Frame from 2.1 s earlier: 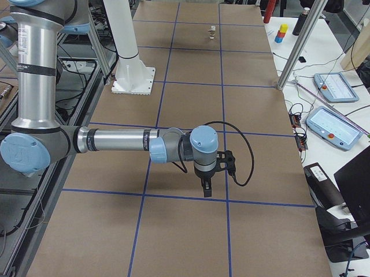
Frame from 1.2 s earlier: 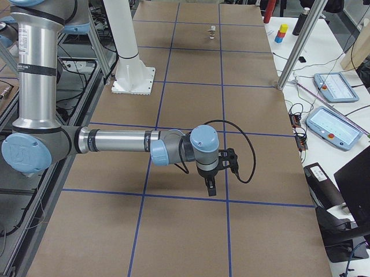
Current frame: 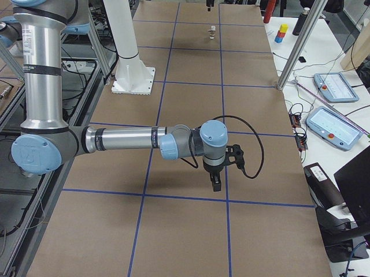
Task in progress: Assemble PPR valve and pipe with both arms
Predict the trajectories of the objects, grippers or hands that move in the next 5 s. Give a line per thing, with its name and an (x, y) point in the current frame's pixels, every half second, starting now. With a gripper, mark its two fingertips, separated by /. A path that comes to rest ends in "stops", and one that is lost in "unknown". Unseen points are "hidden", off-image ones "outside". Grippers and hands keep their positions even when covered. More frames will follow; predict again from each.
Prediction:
white PPR valve with metal handle: (212, 32) (212, 32) (212, 32) (212, 32) (212, 32) (213, 34) (213, 36) (212, 43) (207, 59) (205, 69) (205, 76)
robot's left gripper: (209, 9)/(206, 13) (208, 22)/(205, 26) (211, 28)/(209, 32) (211, 30)/(208, 35) (211, 31)/(208, 35) (211, 32)/(209, 34) (212, 30)/(211, 33) (210, 42)/(209, 45) (204, 58)/(204, 62) (204, 72)/(205, 75) (203, 76)/(204, 80)

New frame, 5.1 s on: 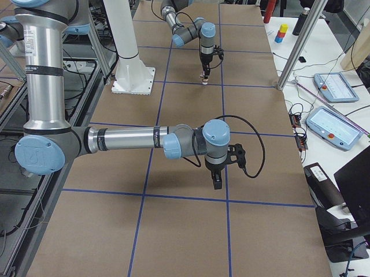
small chrome pipe fitting: hidden hidden hidden hidden hidden (182, 146) (182, 146) (182, 146) (182, 146) (183, 144) (190, 126)
robot's left gripper: (203, 76)/(204, 80) (202, 77)/(203, 81) (203, 77)/(204, 81) (203, 75)/(204, 80) (203, 64)/(204, 71) (200, 43)/(197, 49) (204, 29)/(199, 35) stops
robot's right gripper: (213, 166)/(217, 186) (214, 166)/(217, 185) (214, 166)/(217, 185) (214, 165)/(217, 185) (216, 157)/(219, 176) (213, 137)/(213, 154) (202, 130)/(201, 145) (189, 137)/(188, 151) (184, 138)/(184, 152) (184, 143)/(183, 150) (185, 139)/(185, 143)

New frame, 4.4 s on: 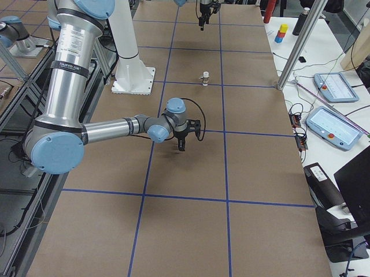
small chrome pipe fitting: (182, 146) (189, 128) (197, 110) (204, 92) (209, 76) (208, 72) (205, 70) stops
robot's right gripper: (184, 142)/(183, 151) (184, 141)/(184, 145) (196, 123)/(196, 127) (206, 90)/(205, 93) (211, 72)/(210, 75) (210, 66)/(209, 68) (206, 67)/(205, 69) stops

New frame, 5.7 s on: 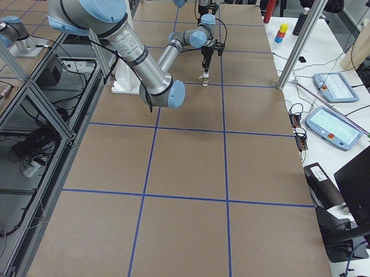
robot's left gripper: (202, 26)/(198, 32) (202, 26)/(198, 32) (202, 26)/(198, 32) (202, 26)/(198, 32) (203, 23)/(199, 30) (209, 9)/(205, 15) outside/(205, 2) outside outside outside outside
robot's right gripper: (207, 70)/(206, 72) (207, 70)/(206, 73) (208, 68)/(205, 74) (208, 67)/(205, 74) (213, 63)/(210, 72) (218, 76)/(217, 86) (224, 99)/(226, 111) (222, 129)/(227, 144) (212, 159)/(215, 177) (202, 174)/(202, 193) (192, 182)/(192, 202)

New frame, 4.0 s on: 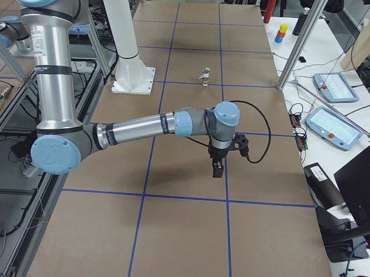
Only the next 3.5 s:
robot's right gripper: (212, 160)/(214, 178) (201, 174)/(202, 194) (192, 182)/(192, 202) (195, 176)/(196, 197) (197, 174)/(198, 194) stops

